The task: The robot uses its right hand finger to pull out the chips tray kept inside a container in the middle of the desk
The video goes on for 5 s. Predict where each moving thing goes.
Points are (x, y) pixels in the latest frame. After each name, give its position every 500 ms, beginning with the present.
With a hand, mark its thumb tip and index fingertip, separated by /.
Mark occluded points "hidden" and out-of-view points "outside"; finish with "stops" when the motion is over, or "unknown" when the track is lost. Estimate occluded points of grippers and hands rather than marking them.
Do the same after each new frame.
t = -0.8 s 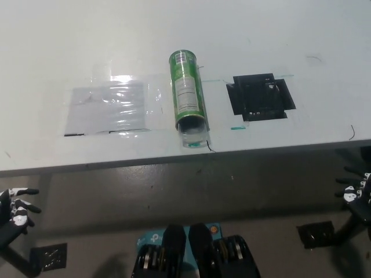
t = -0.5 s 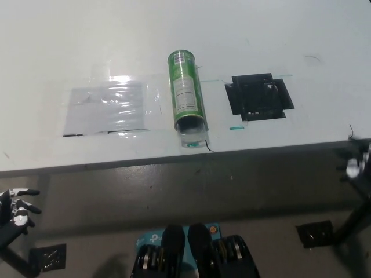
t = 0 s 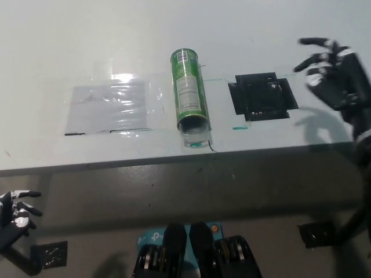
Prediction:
clear plastic chips tray: (191, 104) (190, 104) (190, 104) (190, 104) (190, 106) (191, 110) (192, 118) (195, 131) (196, 140) (194, 136) (194, 136)
left robot hand: (21, 203)/(41, 194) (23, 204)/(42, 196) (23, 204)/(42, 195) (19, 199)/(39, 189) (17, 195)/(37, 185) (16, 192)/(37, 182) (17, 189)/(37, 180) (17, 185)/(37, 175) (18, 183)/(37, 174) (19, 187)/(39, 180) (20, 191)/(39, 186)
right robot hand: (311, 63)/(299, 41) (239, 91)/(225, 72) (217, 92)/(199, 82) (202, 109)/(182, 105) (203, 129)/(184, 125) (206, 147)/(187, 142) (210, 162)/(190, 155) (216, 181)/(197, 175) (219, 187)/(201, 178) (214, 163)/(199, 135) (238, 151)/(221, 118)

